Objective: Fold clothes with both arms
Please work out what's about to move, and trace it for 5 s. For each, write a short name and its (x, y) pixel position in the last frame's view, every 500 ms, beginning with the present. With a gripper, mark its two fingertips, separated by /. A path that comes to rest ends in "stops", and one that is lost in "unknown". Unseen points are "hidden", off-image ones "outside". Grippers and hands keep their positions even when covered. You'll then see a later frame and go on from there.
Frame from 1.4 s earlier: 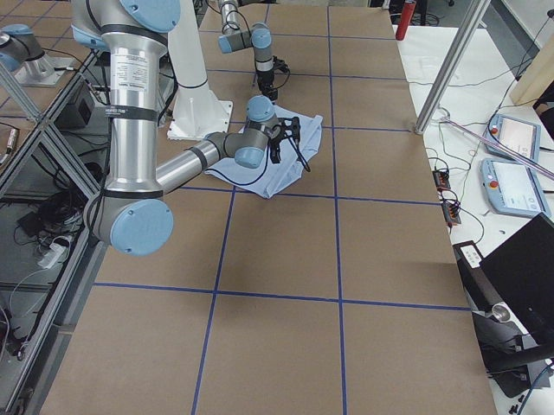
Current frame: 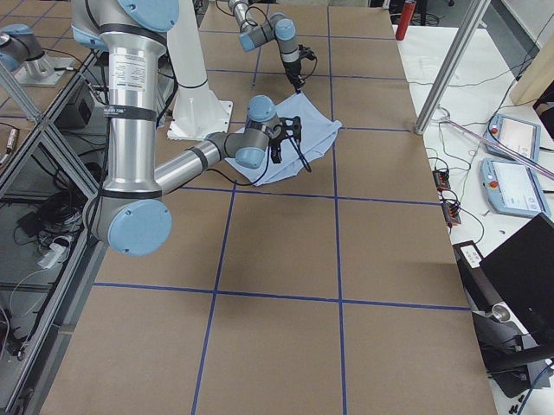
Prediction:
light blue cloth: (283, 141) (300, 135) (317, 130) (322, 129) stops
robot's left gripper: (296, 94)/(297, 94) (334, 98)/(334, 98) (361, 99)/(361, 99) (370, 103)/(370, 103) (373, 98)/(376, 104) (362, 87)/(366, 95) (340, 68)/(343, 76) (329, 68)/(331, 76) (326, 72)/(327, 80) (324, 74)/(325, 83) (321, 77)/(322, 86)
robot's right gripper: (279, 138)/(280, 159) (281, 138)/(282, 160) (283, 138)/(283, 160) (283, 139)/(283, 160) (283, 137)/(284, 159) (286, 135)/(286, 155) (278, 121)/(280, 137) (269, 127)/(274, 139) (267, 134)/(273, 145) (269, 138)/(275, 149) (270, 140)/(277, 151)

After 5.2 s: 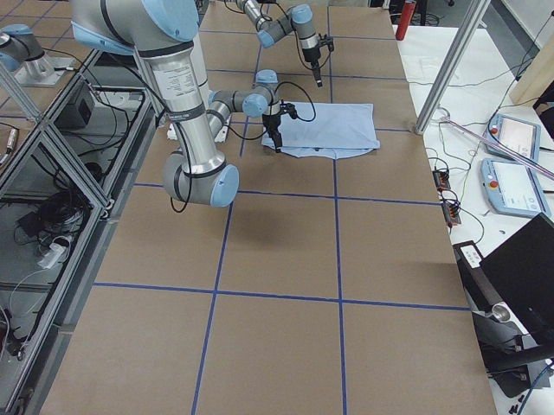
robot's left gripper: (319, 78)/(321, 87) (316, 81)/(318, 89) (316, 82)/(317, 90) (316, 82)/(318, 90) (316, 82)/(318, 90) (319, 79)/(321, 87) (313, 77)/(315, 85) (284, 89)/(290, 96) (265, 101)/(272, 108) (259, 106)/(266, 113) (260, 109)/(264, 113)
robot's right gripper: (272, 141)/(278, 152) (275, 153)/(281, 163) (277, 156)/(284, 167) (280, 159)/(287, 170) (289, 153)/(295, 165) (303, 138)/(309, 150) (304, 132)/(311, 145) (296, 122)/(301, 137) stops

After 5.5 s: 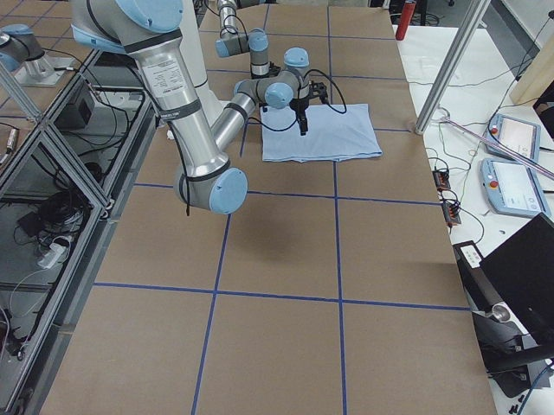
robot's right gripper: (299, 119)/(303, 135) (299, 120)/(303, 135) (298, 121)/(303, 136) (298, 121)/(302, 137) (290, 120)/(290, 136) (275, 127)/(269, 141) (267, 138)/(257, 151) stops

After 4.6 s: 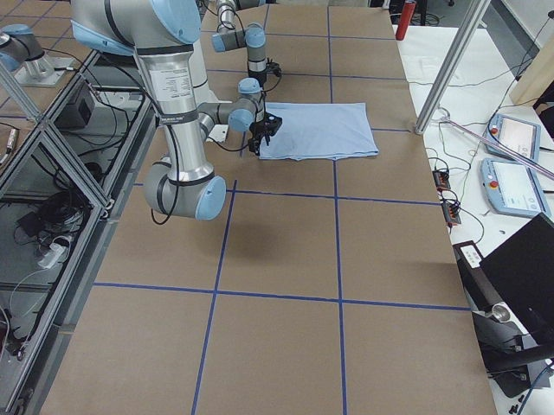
light blue cloth: (317, 131) (317, 131) (317, 131) (317, 131) (317, 131) (315, 131) (311, 128) (305, 126) (294, 125) (295, 125) (301, 125)
robot's left gripper: (261, 107)/(261, 107) (261, 107)/(261, 107) (261, 107)/(261, 107) (261, 107)/(261, 107) (261, 107)/(261, 107) (261, 107)/(261, 107) (260, 105)/(260, 106) (245, 94)/(245, 94) (237, 85)/(237, 85) (255, 82)/(255, 82) (278, 86)/(278, 87)
robot's right gripper: (268, 142)/(258, 155) (268, 141)/(259, 155) (268, 142)/(259, 155) (268, 143)/(260, 155) (267, 145)/(262, 151) (267, 145)/(266, 146) (268, 139)/(267, 140) (255, 128)/(255, 129) (240, 115)/(240, 116) (270, 111)/(269, 112) (293, 117)/(292, 118)

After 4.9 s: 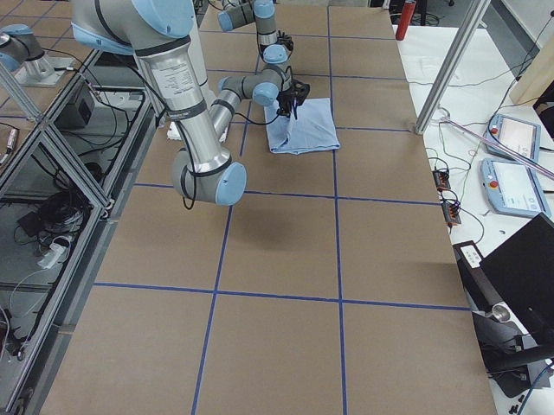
robot's left gripper: (275, 85)/(275, 85) (295, 87)/(295, 87) (325, 93)/(325, 94) (338, 83)/(345, 89) (341, 74)/(348, 81) stops
robot's right gripper: (291, 116)/(290, 117) (306, 118)/(305, 118) (329, 126)/(327, 130) (344, 124)/(336, 138) (342, 117)/(336, 132) (324, 124)/(323, 137) (318, 134)/(321, 146) (321, 139)/(325, 150) (328, 145)/(332, 156) (331, 136)/(336, 147) (324, 130)/(329, 141)

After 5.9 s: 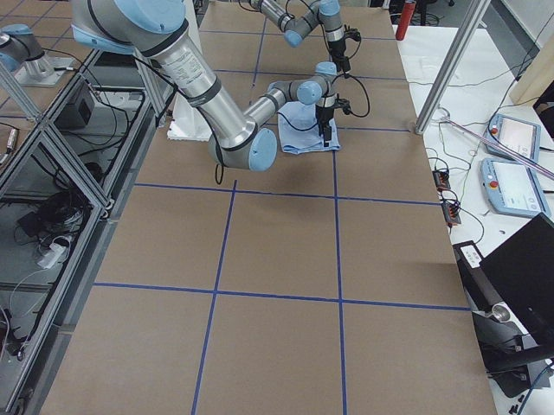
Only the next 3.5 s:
robot's left gripper: (340, 72)/(347, 79) (340, 73)/(347, 79) (340, 70)/(347, 77) (350, 39)/(352, 46) (346, 1)/(342, 10) outside/(325, 4) outside/(317, 5) outside/(311, 1)
robot's right gripper: (320, 136)/(325, 146) (330, 141)/(335, 151) (349, 143)/(356, 154) (367, 152)/(376, 168) (364, 197)/(375, 220) (329, 228)/(336, 256) (307, 239)/(311, 268) (301, 257)/(302, 286)

